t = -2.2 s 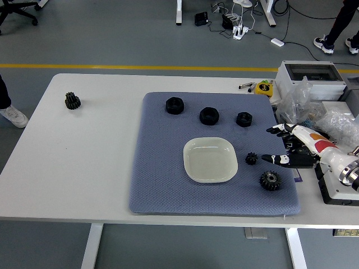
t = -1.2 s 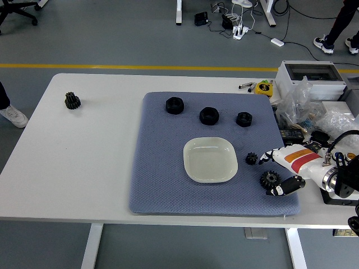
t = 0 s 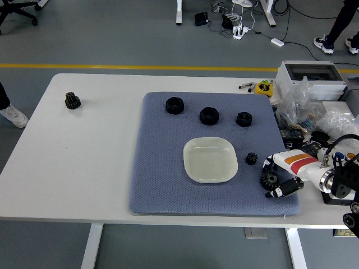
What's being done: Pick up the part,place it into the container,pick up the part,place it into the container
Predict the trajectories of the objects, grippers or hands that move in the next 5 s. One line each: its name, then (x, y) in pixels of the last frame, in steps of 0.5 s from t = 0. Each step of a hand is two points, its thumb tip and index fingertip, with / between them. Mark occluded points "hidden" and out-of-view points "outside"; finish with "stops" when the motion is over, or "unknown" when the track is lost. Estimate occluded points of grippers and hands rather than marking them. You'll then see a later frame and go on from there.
large black gear: (270, 180) (271, 179) (269, 173) (252, 155) (217, 156) (208, 154) (208, 164) stops
white and black robot hand: (266, 196)/(263, 173) (268, 191)/(263, 173) (266, 184)/(261, 166) (250, 167)/(245, 147) (218, 168)/(209, 149) (207, 165)/(199, 147) (210, 177)/(194, 150) (224, 164)/(209, 129) (240, 161)/(230, 131) (248, 167)/(243, 144) (250, 167)/(249, 150)

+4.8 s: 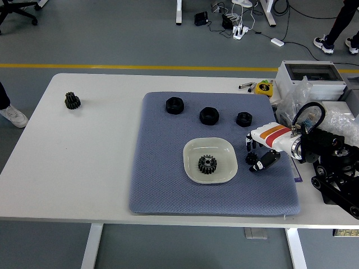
white and black robot hand: (250, 170)/(248, 150) (250, 163)/(250, 149) (249, 163)/(249, 151) (251, 163)/(248, 150) (253, 160)/(248, 147) (251, 162)/(248, 150) (248, 162)/(247, 148) (249, 162)/(247, 146) (250, 165)/(247, 147) (250, 164)/(248, 149) (249, 160)/(249, 150)

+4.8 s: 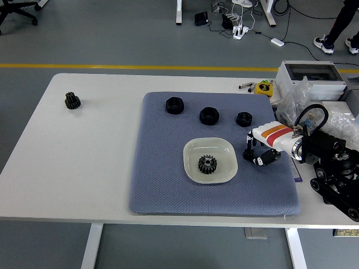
small black gear: (248, 155) (248, 156) (248, 155) (249, 143) (231, 143) (218, 151) (208, 158) stops
white and black robot hand: (250, 160)/(249, 150) (248, 161)/(248, 151) (249, 160)/(249, 150) (249, 150)/(250, 138) (232, 149)/(232, 137) (219, 157)/(218, 145) (209, 164)/(207, 152) (210, 166)/(209, 154) (211, 170)/(208, 153) (219, 156)/(217, 134) (243, 127)/(248, 103)

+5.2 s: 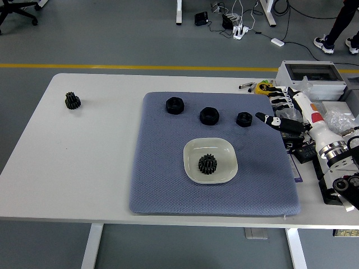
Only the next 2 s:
white and black robot hand: (256, 115)/(265, 89) (319, 131)/(306, 110) (321, 143)/(305, 121) (321, 144)/(307, 121) (324, 145)/(316, 124)

